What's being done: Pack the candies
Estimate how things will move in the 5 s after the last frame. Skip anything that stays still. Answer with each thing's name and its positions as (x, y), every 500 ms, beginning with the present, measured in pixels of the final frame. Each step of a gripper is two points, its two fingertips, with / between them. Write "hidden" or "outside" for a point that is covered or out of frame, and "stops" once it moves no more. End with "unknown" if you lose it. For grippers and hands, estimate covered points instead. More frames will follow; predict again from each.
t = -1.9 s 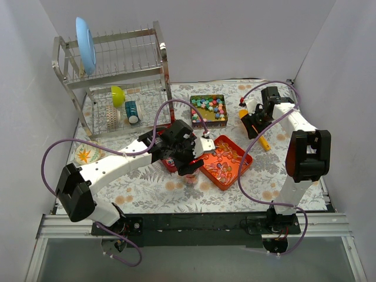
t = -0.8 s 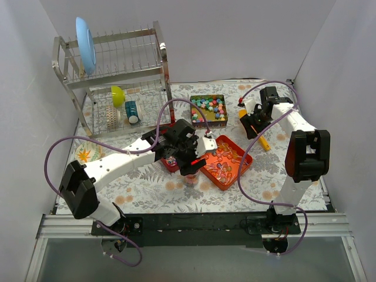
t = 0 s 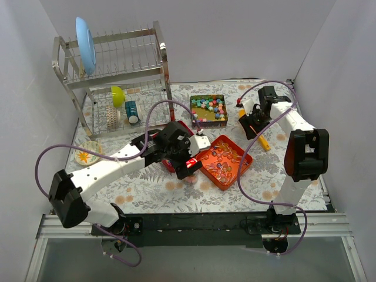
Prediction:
robot's left gripper: (184, 154)/(192, 174) (176, 163)/(187, 182) (180, 165)/(190, 183) (184, 165)/(193, 183) (187, 167)/(194, 182) (186, 171)/(194, 190) (188, 168)/(197, 186) (190, 171)/(197, 185) stops
robot's right gripper: (248, 138)/(256, 131) (248, 128)/(255, 121) (209, 131)/(211, 123) (193, 151)/(193, 151) (191, 172)/(191, 172) (190, 173)/(190, 173) (191, 165)/(191, 165) (193, 166)/(193, 166) (200, 164)/(197, 150) (199, 169)/(188, 153) (198, 174)/(187, 160)

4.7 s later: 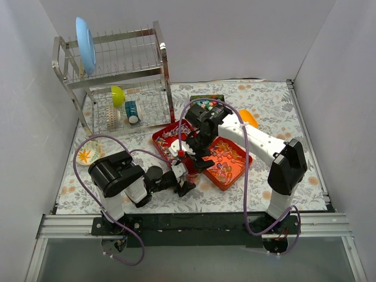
robot's right gripper: (198, 172)/(187, 157) (197, 173)/(188, 161) (195, 175)/(191, 162) (202, 183)/(201, 166) (205, 154)/(206, 139) (192, 173)/(187, 161) (195, 176)/(190, 162) (208, 180)/(204, 166) (193, 163)/(189, 148) (193, 172)/(188, 157) (196, 174)/(190, 159)

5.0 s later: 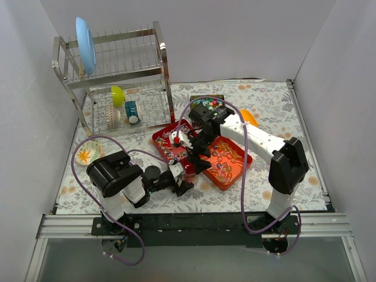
robot's right gripper: (196, 174)/(190, 159) (211, 181)/(207, 165) (192, 163)/(188, 148) (194, 171)/(187, 158) (218, 187)/(212, 172) (197, 164)/(191, 149) (196, 170)/(185, 156) (195, 171)/(186, 160) (194, 173)/(189, 160) (194, 173)/(192, 157) (204, 173)/(203, 154)

